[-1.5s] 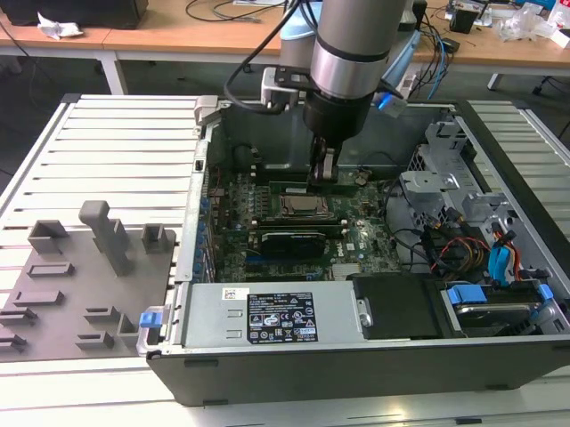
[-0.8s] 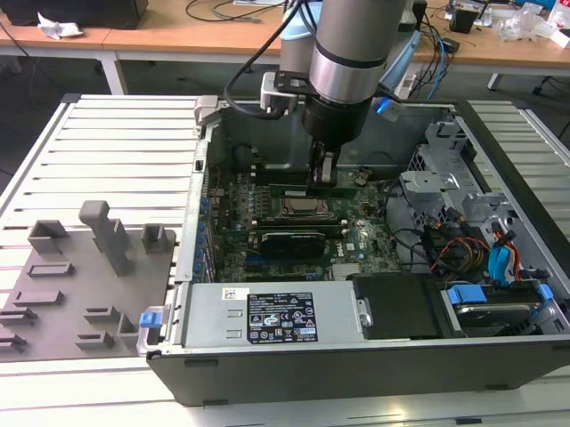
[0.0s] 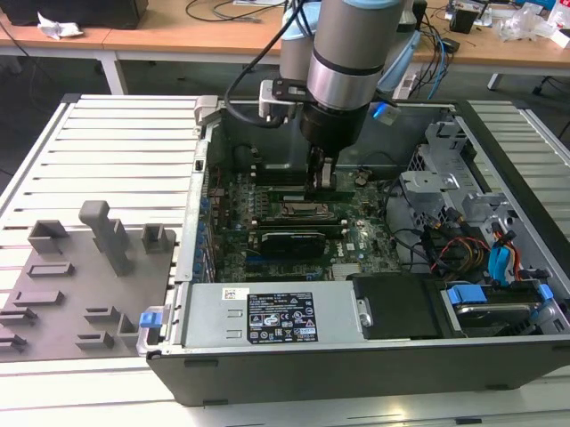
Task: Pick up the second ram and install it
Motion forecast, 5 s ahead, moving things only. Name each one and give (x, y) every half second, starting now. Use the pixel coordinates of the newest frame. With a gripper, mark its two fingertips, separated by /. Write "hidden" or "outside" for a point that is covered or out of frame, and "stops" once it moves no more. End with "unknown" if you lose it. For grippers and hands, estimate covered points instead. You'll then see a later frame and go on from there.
green RAM stick: (312, 197) (310, 201) (308, 205) (307, 209) (305, 213) (304, 215) (303, 216) stops
robot gripper: (311, 198)/(312, 193) (309, 201)/(310, 196) (307, 204)/(308, 200) (305, 207)/(306, 203) (304, 210)/(304, 206) (302, 212)/(303, 208) (301, 213)/(302, 208) stops

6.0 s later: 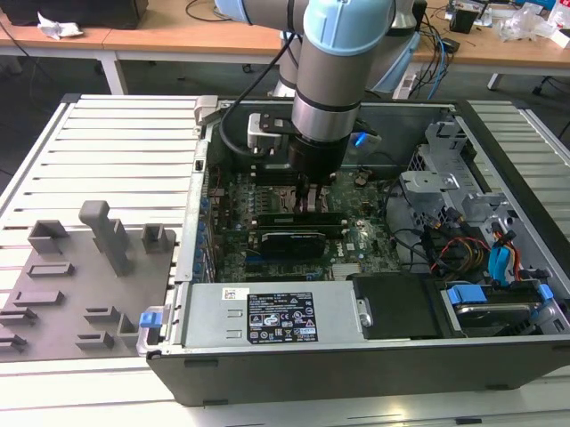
robot gripper: (297, 216)/(298, 212) (297, 216)/(298, 212) (297, 217)/(298, 212) (297, 217)/(298, 212) (297, 217)/(298, 212) (297, 217)/(298, 212) (297, 218)/(298, 212) (298, 217)/(299, 210) (300, 210)/(301, 203) (302, 203)/(303, 197) (303, 203)/(304, 197)

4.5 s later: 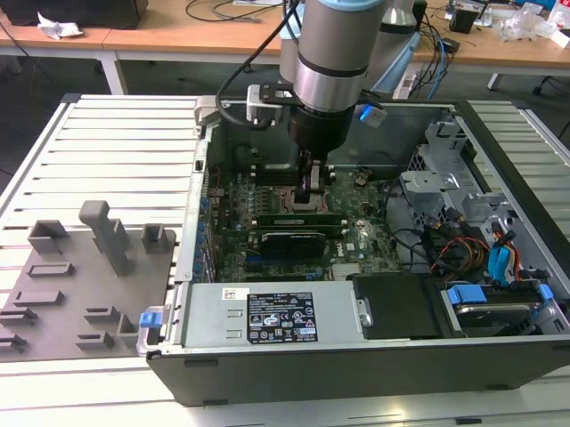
robot gripper: (302, 203)/(303, 197) (303, 203)/(304, 197) (324, 207)/(325, 201) (336, 213)/(337, 208) (329, 213)/(329, 208) (321, 213)/(322, 208) (314, 213)/(315, 207) (304, 213)/(305, 208) (284, 218)/(285, 213) stops

